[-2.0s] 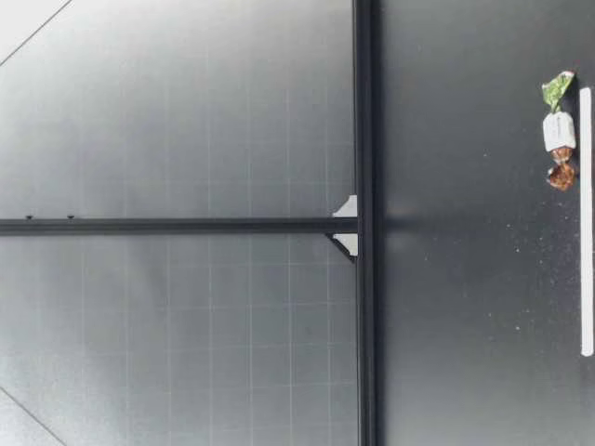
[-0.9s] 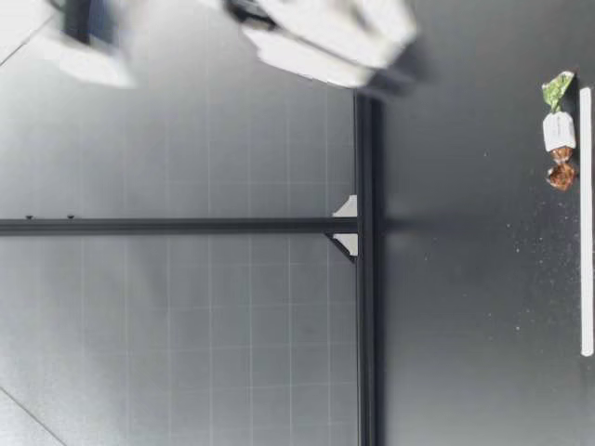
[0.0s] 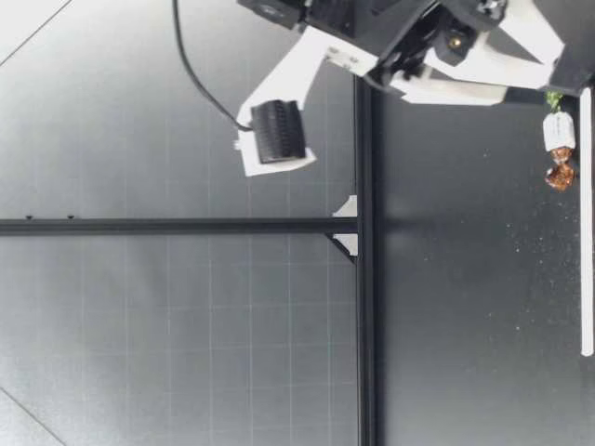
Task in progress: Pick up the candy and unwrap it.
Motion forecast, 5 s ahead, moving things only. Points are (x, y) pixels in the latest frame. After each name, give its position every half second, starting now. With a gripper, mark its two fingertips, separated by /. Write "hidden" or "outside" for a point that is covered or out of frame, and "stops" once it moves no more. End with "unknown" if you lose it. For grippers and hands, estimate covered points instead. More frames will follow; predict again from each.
green, white and copper wrapper: (559, 131) (568, 133) (422, 195) (365, 224) (308, 252) (262, 275) (260, 276) (254, 277) (261, 267) (253, 273) (270, 261)
pale candy: (559, 131) (568, 135) (422, 197) (365, 225) (308, 253) (262, 275) (260, 276) (256, 279) (269, 264) (254, 275) (274, 261)
robot's left gripper: outside outside outside (226, 421)/outside (221, 367)/(248, 392) (237, 335)/(266, 355) (252, 343)/(252, 344) (245, 365)/(245, 365) (259, 327)/(259, 327) (252, 357)/(252, 357) (264, 336)/(264, 336)
robot's right gripper: (552, 84)/(501, 104) (537, 91)/(532, 93) (410, 146)/(410, 146) (297, 183)/(297, 183) (265, 205)/(265, 205) (253, 216)/(253, 216) (253, 216)/(253, 216) (260, 194)/(260, 194) (227, 224)/(227, 224) (255, 190)/(255, 190) (243, 206)/(243, 206)

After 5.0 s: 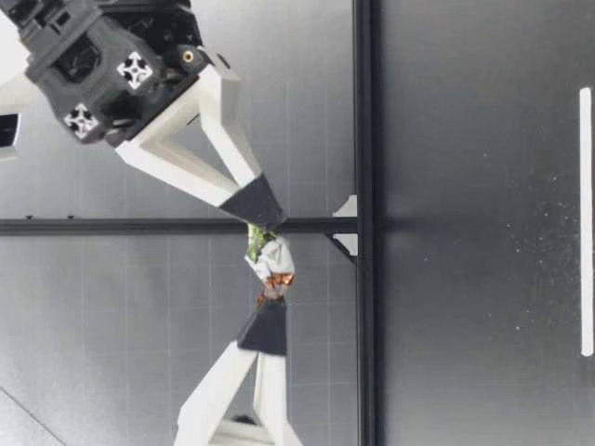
green, white and copper wrapper: (270, 261) (270, 260) (287, 259) (282, 258) (278, 256) (279, 260) (282, 265) (275, 269) (277, 266) (272, 255) (382, 275)
pale candy: (274, 261) (277, 258) (288, 268) (281, 268) (277, 266) (282, 268) (286, 268) (279, 269) (283, 269) (535, 279) hidden
robot's left gripper: (264, 336)/(264, 336) (256, 326)/(256, 326) (274, 344)/(274, 344) (261, 349)/(261, 349) (259, 347)/(259, 347) (259, 349)/(259, 349) (267, 353)/(269, 354) (280, 321)/(294, 331) (278, 299)/(288, 298) (305, 311)/(317, 307) (285, 329)/(294, 331)
robot's right gripper: (243, 206)/(243, 206) (245, 211)/(246, 210) (240, 204)/(235, 210) (202, 222)/(189, 230) (230, 248)/(213, 251) (227, 256)/(223, 256) (227, 256)/(227, 256) (218, 259)/(218, 259) (219, 260)/(219, 260) (218, 246)/(218, 246) (233, 234)/(233, 234)

